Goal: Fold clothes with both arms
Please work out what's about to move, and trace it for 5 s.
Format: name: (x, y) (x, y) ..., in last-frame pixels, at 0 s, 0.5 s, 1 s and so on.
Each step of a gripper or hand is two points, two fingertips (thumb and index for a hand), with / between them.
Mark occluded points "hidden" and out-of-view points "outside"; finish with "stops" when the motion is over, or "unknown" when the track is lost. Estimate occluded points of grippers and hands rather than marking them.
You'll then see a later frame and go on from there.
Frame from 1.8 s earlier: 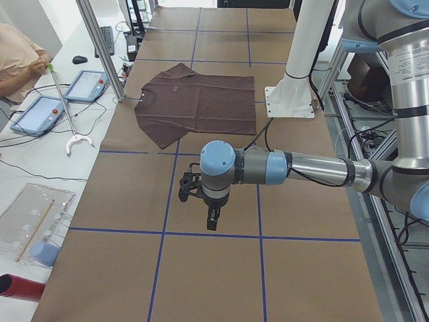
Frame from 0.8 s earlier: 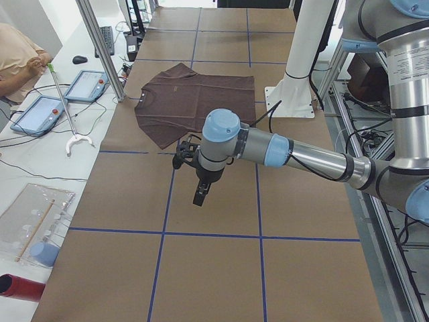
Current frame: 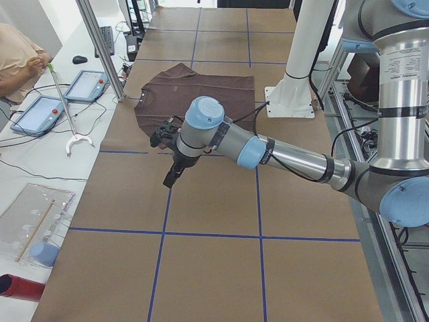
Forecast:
robot's right gripper: (199, 4)/(198, 0) (184, 29)/(186, 25) (178, 51)/(180, 48) (179, 59)/(181, 56) (181, 64)/(183, 61) (181, 65)/(182, 61) (179, 66)/(181, 62) (179, 65)/(181, 63) (178, 64)/(178, 64) (174, 68)/(174, 67) (173, 77)/(173, 77)

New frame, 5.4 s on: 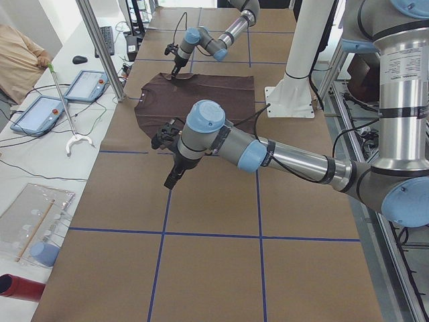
hand on the left: (44, 60)/(48, 64) (44, 60)/(48, 64) (44, 60)/(48, 64) (42, 59)/(46, 63) (30, 54)/(35, 58) (18, 49)/(24, 53) (15, 47)/(20, 51) (28, 51)/(32, 55) (40, 55)/(45, 59) (43, 57)/(47, 61) (42, 58)/(46, 63)
robot's left gripper: (170, 186)/(184, 166) (164, 173)/(181, 155) (162, 156)/(180, 142) (159, 154)/(168, 139) (156, 143)/(159, 134) (157, 146)/(159, 138) (158, 149)/(160, 142) (159, 149)/(161, 142) (160, 149)/(162, 142) (161, 148)/(162, 143) (162, 143)/(162, 143)
robot's right gripper: (173, 79)/(173, 79) (171, 81)/(173, 77) (169, 64)/(172, 57) (176, 37)/(177, 31) (186, 18)/(184, 13) (188, 16)/(187, 11) stops

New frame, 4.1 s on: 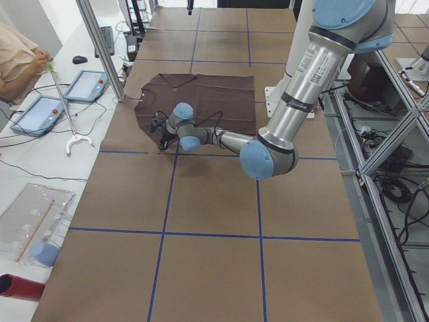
robot's left gripper: (160, 149)/(162, 143) (161, 148)/(162, 143) (163, 141)/(163, 141) (167, 122)/(167, 122) (170, 116)/(170, 116) (168, 115)/(169, 113) (174, 111)/(178, 100) (194, 108)/(198, 95) (220, 111)/(221, 98) (240, 122)/(239, 111) (251, 133)/(249, 123)
robot's right gripper: (190, 16)/(189, 11) (190, 16)/(189, 11) (190, 16)/(189, 11) (190, 16)/(188, 11) (189, 16)/(188, 11) (189, 16)/(188, 11) (191, 20)/(190, 15) (208, 39)/(209, 34) (232, 51)/(234, 47) (240, 56)/(242, 52) (241, 56)/(243, 52)

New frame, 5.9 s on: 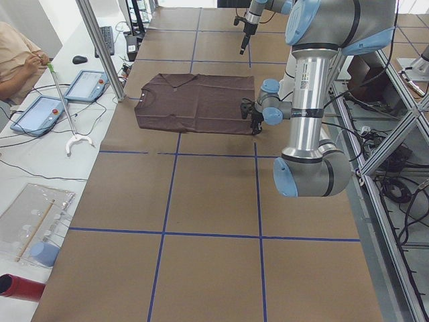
hand on the left: (37, 56)/(41, 60) (37, 55)/(41, 59) (36, 54)/(41, 58) (37, 56)/(42, 59) (39, 57)/(43, 61) (42, 60)/(46, 63) (45, 62)/(49, 66) (43, 62)/(47, 65) (40, 60)/(45, 64) (37, 58)/(41, 62) (33, 55)/(37, 59)
hand on the right: (45, 59)/(48, 63) (45, 59)/(48, 63) (45, 59)/(48, 63) (45, 59)/(49, 63) (47, 59)/(51, 62) (51, 57)/(56, 58) (55, 56)/(59, 55) (48, 57)/(51, 59) (43, 57)/(46, 62) stops
robot's left gripper: (253, 135)/(252, 128) (252, 131)/(252, 131) (252, 129)/(252, 129) (253, 125)/(253, 125) (253, 124)/(253, 124) (253, 124)/(253, 124) (253, 124)/(253, 123) (253, 124)/(253, 123) (254, 119)/(254, 119) (266, 97)/(266, 97) (260, 92)/(260, 92)
robot's right gripper: (241, 55)/(243, 51) (242, 55)/(244, 51) (246, 62)/(249, 58) (249, 74)/(253, 69) (252, 78)/(254, 73) (251, 79)/(254, 75) (251, 79)/(253, 75) (250, 78)/(250, 77) (249, 74)/(249, 74) (256, 54)/(257, 54) (251, 47)/(251, 47)

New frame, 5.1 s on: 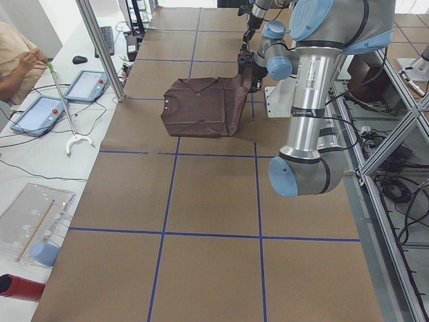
dark brown T-shirt: (204, 106) (200, 107) (197, 108) (195, 108) stops
hand on the left: (33, 55)/(36, 59) (28, 48)/(32, 53) (24, 44)/(30, 48) (24, 44)/(30, 49) (24, 45)/(30, 50) (25, 46)/(30, 51) (26, 47)/(31, 51) (26, 48)/(31, 52) stops
hand on the right: (42, 57)/(46, 62) (32, 48)/(30, 50) (25, 41)/(20, 42) (26, 41)/(20, 43) (26, 42)/(21, 44) (25, 42)/(20, 44) (24, 42)/(18, 44) (26, 44)/(20, 45) (28, 45)/(22, 46) (31, 48)/(26, 48) (32, 48)/(28, 49)
robot's left gripper: (255, 92)/(255, 92) (220, 96)/(220, 96) (192, 107)/(192, 106) (177, 123)/(177, 123) (173, 131)/(173, 131) (172, 131)/(174, 126) (179, 131)/(183, 119) (201, 142)/(203, 129) (218, 140)/(217, 131) stops
robot's right gripper: (247, 48)/(247, 48) (223, 48)/(223, 48) (207, 57)/(207, 57) (193, 71)/(193, 71) (188, 76)/(188, 76) (186, 76)/(189, 73) (190, 70)/(194, 63) stops

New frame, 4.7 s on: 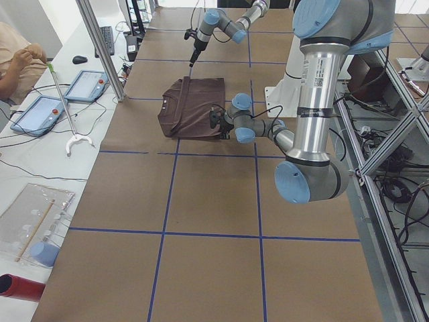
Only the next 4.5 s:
dark brown T-shirt: (192, 109) (194, 112) (191, 115) (181, 120) (171, 125) stops
hand on the left: (27, 50)/(31, 54) (28, 51)/(33, 55) (28, 51)/(33, 55) (27, 49)/(32, 53) (26, 48)/(30, 51) (27, 50)/(32, 54) (28, 52)/(33, 56) (33, 56)/(37, 59) (39, 60)/(44, 63) (43, 64)/(47, 66)
hand on the right: (31, 49)/(27, 49) (32, 48)/(28, 49) (32, 47)/(28, 48) (31, 45)/(26, 46) (29, 44)/(24, 44) (30, 45)/(25, 46) (32, 46)/(27, 47) (34, 48)/(30, 50) (38, 51)/(37, 54) (44, 55)/(48, 59)
robot's left gripper: (220, 138)/(220, 131) (220, 136)/(220, 136) (211, 145)/(211, 145) (167, 151)/(167, 151) (134, 147)/(134, 146) (129, 148)/(132, 141) (139, 144)/(145, 130) stops
robot's right gripper: (191, 67)/(195, 60) (191, 67)/(195, 61) (191, 67)/(195, 61) (191, 67)/(195, 61) (192, 66)/(196, 60) (193, 71)/(198, 65) (184, 84)/(189, 78) (183, 95)/(187, 87) (185, 100)/(189, 93) (186, 102)/(189, 96)

